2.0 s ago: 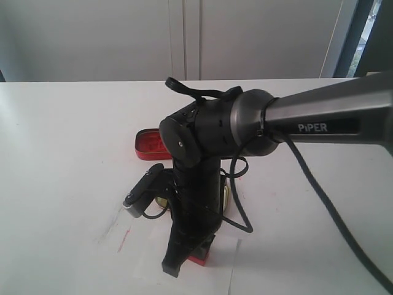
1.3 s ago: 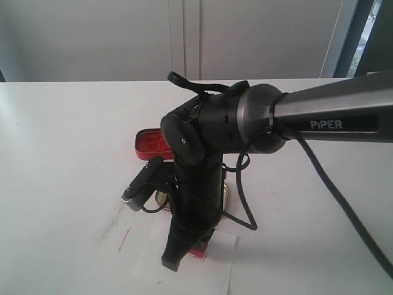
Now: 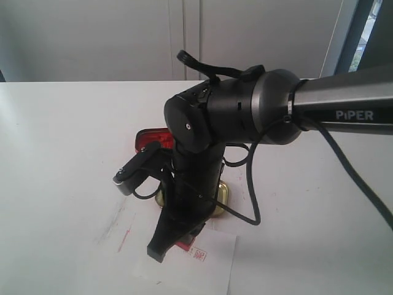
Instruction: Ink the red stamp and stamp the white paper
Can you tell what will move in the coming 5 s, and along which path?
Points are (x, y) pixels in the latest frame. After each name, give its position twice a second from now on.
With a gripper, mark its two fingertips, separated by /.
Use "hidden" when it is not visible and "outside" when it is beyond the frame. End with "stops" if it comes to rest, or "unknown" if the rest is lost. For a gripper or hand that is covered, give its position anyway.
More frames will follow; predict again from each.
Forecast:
red stamp: (187, 237) (181, 206) (176, 175) (201, 156) (227, 137) (224, 152) (225, 157) (228, 156) (230, 160) (232, 160) (235, 162)
robot's right gripper: (183, 241)/(188, 235) (162, 228)/(168, 223) (175, 180)/(180, 179) (211, 146)/(215, 147) (222, 139)/(225, 141) (217, 151)/(220, 155) (220, 158)/(223, 162) (222, 157)/(225, 162) (221, 153)/(230, 165) (226, 156)/(235, 169) (241, 157)/(252, 168)

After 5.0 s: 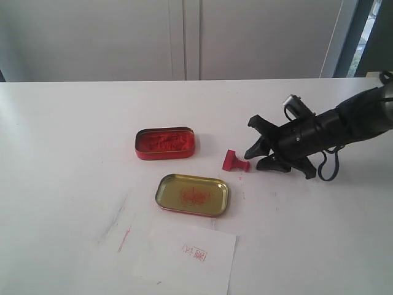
robot's right gripper: (241, 157)/(252, 168) (250, 151)/(261, 159) (274, 161)/(274, 161) (308, 174)/(308, 174) (342, 176)/(342, 176) (381, 170)/(381, 170) outside outside outside outside outside

